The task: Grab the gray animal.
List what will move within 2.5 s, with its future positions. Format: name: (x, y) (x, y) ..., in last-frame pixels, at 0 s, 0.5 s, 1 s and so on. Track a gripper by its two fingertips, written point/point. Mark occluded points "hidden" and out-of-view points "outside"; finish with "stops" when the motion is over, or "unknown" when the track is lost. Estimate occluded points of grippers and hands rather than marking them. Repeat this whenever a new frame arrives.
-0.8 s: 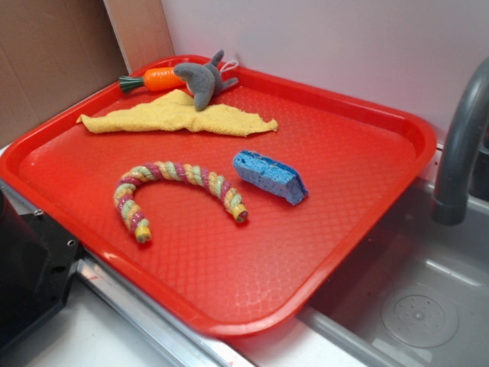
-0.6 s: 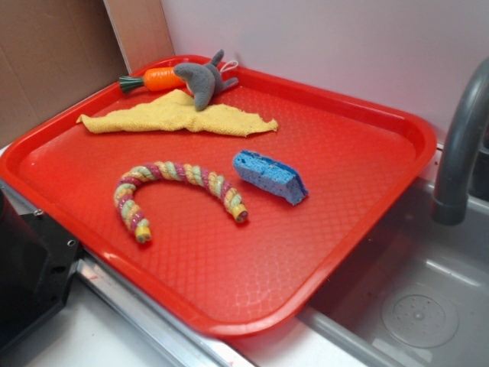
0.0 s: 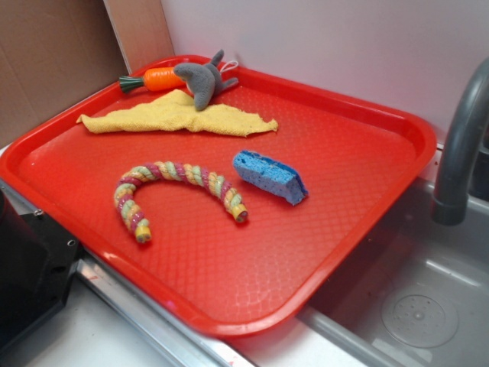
gray plush animal: (204, 80) (204, 80) (204, 80) (204, 80) (205, 79) (189, 72)
robot's right gripper: outside (92, 23)/(153, 21) (140, 54)/(192, 50) (179, 87)/(225, 87) (198, 97)/(228, 98) (188, 78)/(211, 79)

